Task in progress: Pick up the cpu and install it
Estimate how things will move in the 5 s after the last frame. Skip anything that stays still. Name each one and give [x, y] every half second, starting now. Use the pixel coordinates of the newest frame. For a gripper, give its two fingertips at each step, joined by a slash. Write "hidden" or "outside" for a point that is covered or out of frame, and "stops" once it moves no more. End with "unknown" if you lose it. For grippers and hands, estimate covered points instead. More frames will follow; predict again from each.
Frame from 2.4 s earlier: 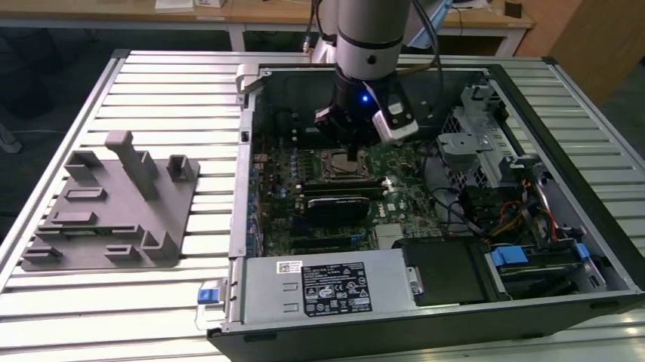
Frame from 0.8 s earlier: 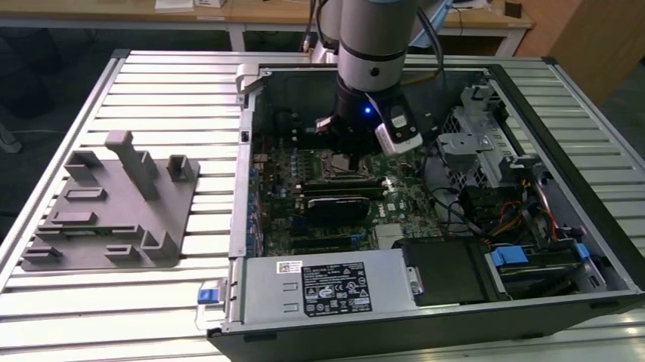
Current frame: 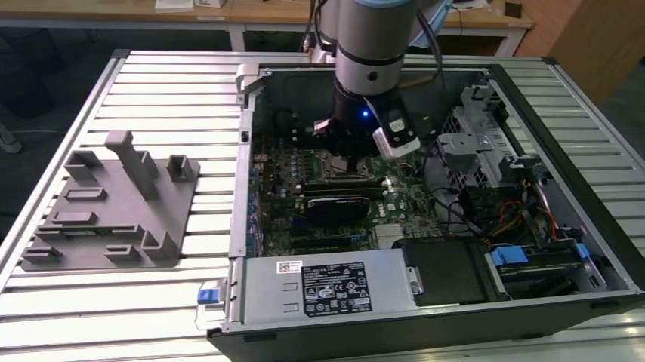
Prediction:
gripper: [350, 168]/[350, 168] [347, 169]/[346, 169] [343, 170]/[343, 170] [341, 171]/[341, 171] [339, 172]/[338, 172] [337, 173]/[336, 173] [335, 175]/[335, 175] [334, 176]/[334, 176] [332, 178]/[332, 178] stops

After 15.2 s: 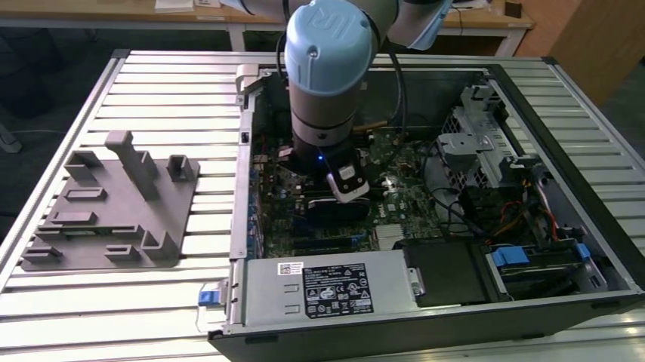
gripper: [318, 179]/[317, 179] [318, 180]/[318, 180] [318, 180]/[318, 180] [318, 178]/[318, 178] [319, 174]/[318, 174] [319, 170]/[319, 170] [319, 167]/[319, 167] [320, 167]/[320, 167] [322, 165]/[322, 165] [327, 163]/[326, 163] [332, 162]/[332, 162]

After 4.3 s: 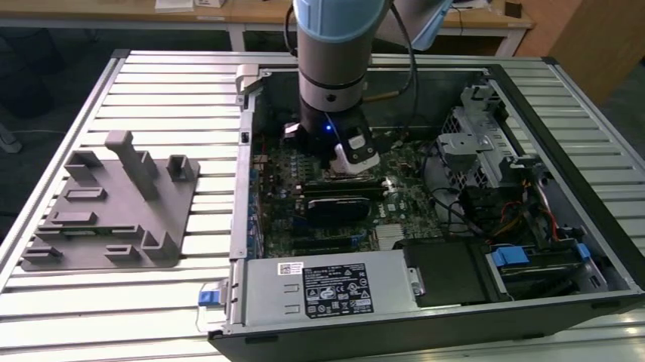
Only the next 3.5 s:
gripper: [325, 164]/[324, 164] [330, 163]/[330, 163] [336, 161]/[335, 161] [341, 160]/[341, 160] [346, 158]/[345, 158] [349, 156]/[348, 156] stops

